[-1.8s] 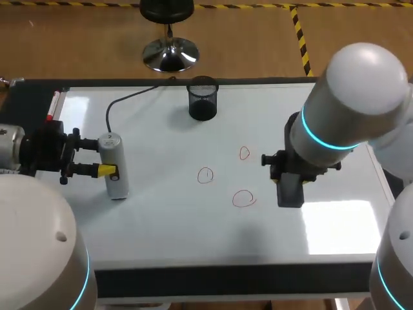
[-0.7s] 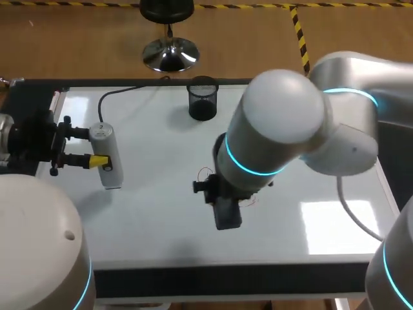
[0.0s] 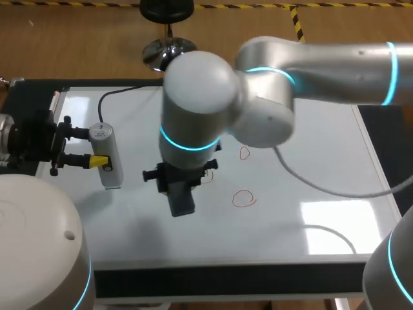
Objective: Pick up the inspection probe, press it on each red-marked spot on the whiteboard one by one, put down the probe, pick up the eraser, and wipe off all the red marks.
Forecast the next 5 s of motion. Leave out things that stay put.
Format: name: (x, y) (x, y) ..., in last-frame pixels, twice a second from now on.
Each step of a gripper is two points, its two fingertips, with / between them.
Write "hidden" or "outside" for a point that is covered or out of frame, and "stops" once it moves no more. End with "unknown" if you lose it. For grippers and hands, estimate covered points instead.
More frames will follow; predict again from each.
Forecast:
black whiteboard eraser: (180, 196) (164, 193) (162, 194) (168, 183) (179, 180) (174, 184) (179, 179) (196, 173) (215, 171) (214, 172) (199, 183)
robot's right gripper: (167, 192)/(187, 189) (153, 190)/(172, 188) (151, 190)/(171, 187) (158, 179)/(176, 179) (169, 178)/(186, 179) (165, 183)/(182, 183) (171, 178)/(188, 179) (188, 173)/(204, 176) (207, 170)/(224, 174) (205, 170)/(222, 172) (190, 180)/(207, 182)

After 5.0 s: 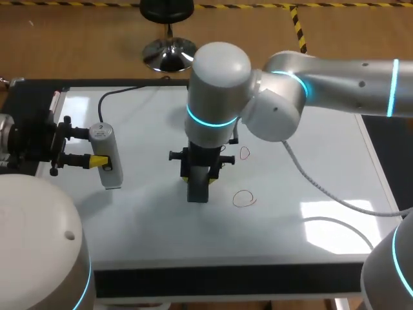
black whiteboard eraser: (199, 183) (192, 187) (203, 183) (212, 180) (216, 178) (217, 179) (234, 163) (268, 158) (290, 156) (296, 159) (302, 161)
robot's right gripper: (190, 180)/(207, 182) (182, 185)/(200, 186) (190, 182)/(207, 184) (203, 178)/(220, 181) (206, 175)/(223, 178) (207, 176)/(225, 179) (223, 162)/(240, 164) (258, 146)/(276, 149) (285, 158)/(303, 159) (291, 159)/(310, 160) (292, 159)/(310, 160)

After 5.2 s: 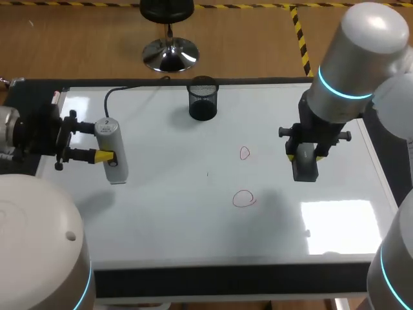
silver cylindrical inspection probe: (112, 150) (132, 143) (153, 138) (167, 146) (170, 147) (182, 155) (195, 163) (210, 166) (226, 165) (235, 167) (235, 172)
robot's left gripper: (116, 135)/(113, 152) (138, 121)/(135, 140) (159, 122)/(155, 141) (172, 130)/(168, 148) (173, 130)/(169, 148) (187, 148)/(183, 166) (200, 153)/(196, 171) (214, 152)/(211, 169) (232, 148)/(229, 164) (240, 153)/(238, 169) (239, 156)/(238, 172)

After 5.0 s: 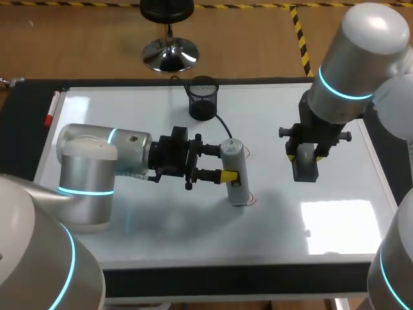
silver cylindrical inspection probe: (235, 172) (237, 174) (241, 173) (244, 175) (245, 175) (246, 176) (246, 175) (247, 175) (249, 172) (251, 166) (247, 165)
robot's left gripper: (239, 156)/(238, 172) (241, 159)/(240, 175) (244, 159)/(244, 175) (248, 162)/(248, 178) (250, 163)/(250, 179) (250, 163)/(250, 179) (250, 163)/(250, 179) (251, 162)/(251, 178) (252, 160)/(253, 177) (257, 152)/(257, 169) (252, 150)/(252, 167)

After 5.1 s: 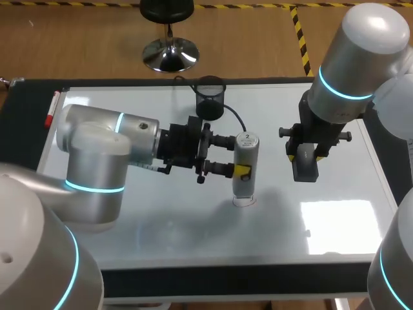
silver cylindrical inspection probe: (245, 165) (232, 168) (211, 167) (193, 172) (174, 178) (163, 180) (156, 180) stops
black whiteboard eraser: (305, 161) (305, 161) (305, 161) (305, 161) (305, 161) (305, 161) (305, 161) (305, 161) (300, 179) (283, 192) (263, 205)
robot's left gripper: (250, 150)/(250, 167) (237, 152)/(237, 170) (216, 152)/(216, 170) (197, 152)/(196, 170) (179, 164)/(179, 183) (161, 163)/(162, 182) stops
robot's right gripper: (292, 159)/(310, 160) (292, 159)/(310, 160) (292, 159)/(310, 160) (292, 159)/(310, 160) (292, 159)/(310, 160) (292, 159)/(310, 160) (292, 159)/(310, 160) (292, 159)/(310, 160) (289, 170)/(307, 172) (273, 191)/(293, 195) (252, 201)/(271, 204)

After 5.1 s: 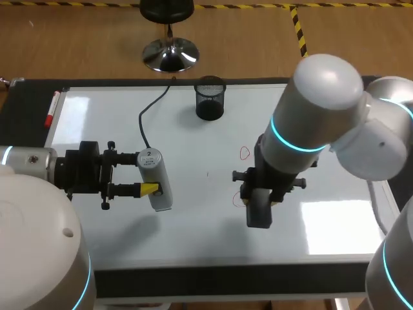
black whiteboard eraser: (259, 207) (236, 205) (223, 205) (219, 208) (221, 208) (230, 204) (246, 201) (266, 193) (260, 194) (242, 201) (231, 202)
robot's right gripper: (247, 202)/(266, 204) (224, 202)/(243, 204) (212, 202)/(230, 204) (207, 206)/(225, 208) (209, 206)/(227, 208) (218, 201)/(236, 203) (236, 199)/(253, 201) (258, 190)/(276, 192) (250, 189)/(269, 190) (229, 197)/(247, 198) (217, 200)/(235, 201)

